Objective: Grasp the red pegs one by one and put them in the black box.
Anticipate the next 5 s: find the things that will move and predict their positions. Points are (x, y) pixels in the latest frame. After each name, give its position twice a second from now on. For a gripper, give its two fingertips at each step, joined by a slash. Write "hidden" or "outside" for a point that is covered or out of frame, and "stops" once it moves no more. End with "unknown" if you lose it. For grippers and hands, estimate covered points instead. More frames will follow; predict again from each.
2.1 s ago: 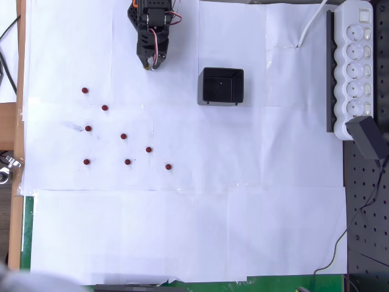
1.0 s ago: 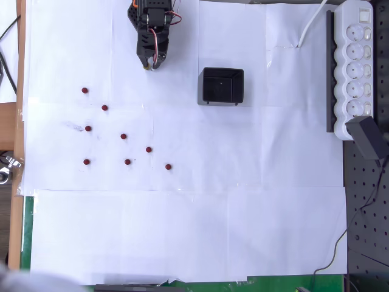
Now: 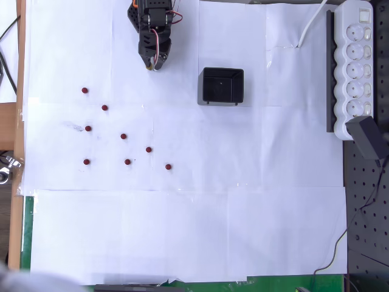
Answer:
red peg: (84, 90) (84, 90) (84, 90) (84, 90) (84, 90) (84, 90) (84, 90) (88, 88) (100, 83) (131, 82) (188, 85)
black robot gripper: (150, 69)/(155, 70) (132, 74)/(139, 76) (99, 74)/(111, 82) (92, 77)/(102, 87) (87, 81)/(97, 92) (83, 85)/(93, 96) (82, 87)/(89, 94) (85, 86)/(91, 91) (97, 82)/(104, 86) (127, 81)/(135, 84) (184, 85)/(193, 86)

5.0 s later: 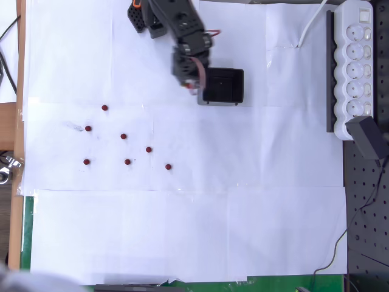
red peg: (188, 85) (218, 84) (214, 87) (211, 90) (208, 92) hidden hidden hidden hidden hidden hidden
red peg: (105, 108) (105, 108) (105, 108) (105, 108) (105, 108) (105, 108) (105, 108) (105, 108) (106, 107) (110, 105) (145, 93)
black robot gripper: (184, 85)/(193, 86) (211, 83)/(224, 85) (179, 84)/(192, 87) (146, 86)/(161, 90) (119, 88)/(135, 94) (112, 94)/(127, 101) (105, 100)/(118, 109) (100, 104)/(112, 112) (101, 104)/(110, 110) (106, 104)/(114, 107) (141, 92)/(150, 94)

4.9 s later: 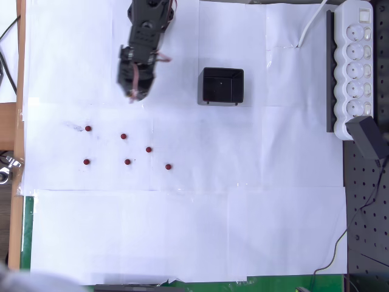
red peg: (132, 96) (197, 81) (221, 86) (209, 89) stops
black robot gripper: (128, 95)/(137, 97) (193, 80)/(202, 82) (216, 85)/(227, 86) (213, 89)/(235, 92) (190, 100)/(211, 104) (168, 111)/(187, 115) (149, 123)/(167, 126) (146, 135)/(162, 138) (142, 144)/(159, 147) (140, 148)/(155, 150) (142, 145)/(150, 146)

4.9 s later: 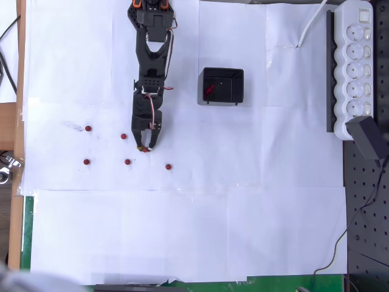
red peg: (145, 150) (151, 131) (195, 102) (212, 85) (205, 86) stops
red peg: (123, 136) (123, 136) (123, 136) (123, 136) (123, 136) (123, 136) (123, 136) (123, 136) (123, 136) (120, 135) (151, 120)
black robot gripper: (140, 148)/(149, 150) (147, 131)/(156, 132) (191, 101)/(200, 102) (208, 84)/(223, 87) (197, 89)/(229, 95) (156, 108)/(177, 113) (128, 121)/(141, 125) (121, 127)/(133, 132) (117, 134)/(129, 138) (116, 134)/(125, 137) (146, 119)/(155, 120)

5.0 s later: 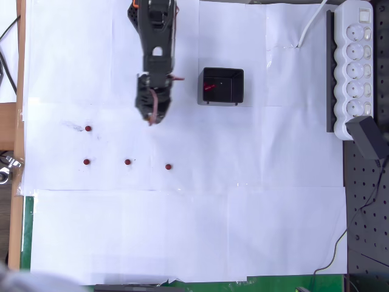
red peg: (151, 120) (202, 82) (216, 86) stops
red peg: (88, 128) (88, 128) (88, 128) (88, 128) (88, 128) (88, 128) (88, 128) (88, 128) (88, 128) (93, 123) (128, 110)
black robot gripper: (146, 119)/(155, 120) (198, 81)/(207, 83) (211, 84)/(222, 86) (190, 93)/(207, 97) (139, 99)/(150, 102) (108, 103)/(117, 109) (96, 110)/(105, 117) (88, 118)/(98, 126) (83, 124)/(92, 131) (89, 120)/(97, 125) (123, 108)/(132, 111)

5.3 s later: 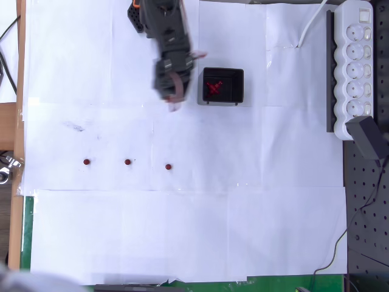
red peg: (170, 99) (218, 85) (213, 87) stops
red peg: (168, 167) (168, 167) (168, 167) (168, 167) (168, 167) (168, 167) (168, 167) (168, 167) (167, 166) (164, 165) (170, 139)
black robot gripper: (165, 99)/(175, 100) (213, 83)/(224, 85) (206, 86)/(225, 91) (185, 96)/(207, 101) (158, 119)/(177, 122) (157, 140)/(176, 141) (159, 153)/(177, 154) (160, 167)/(177, 166) (161, 168)/(174, 168) (160, 167)/(169, 167) (166, 139)/(174, 139)

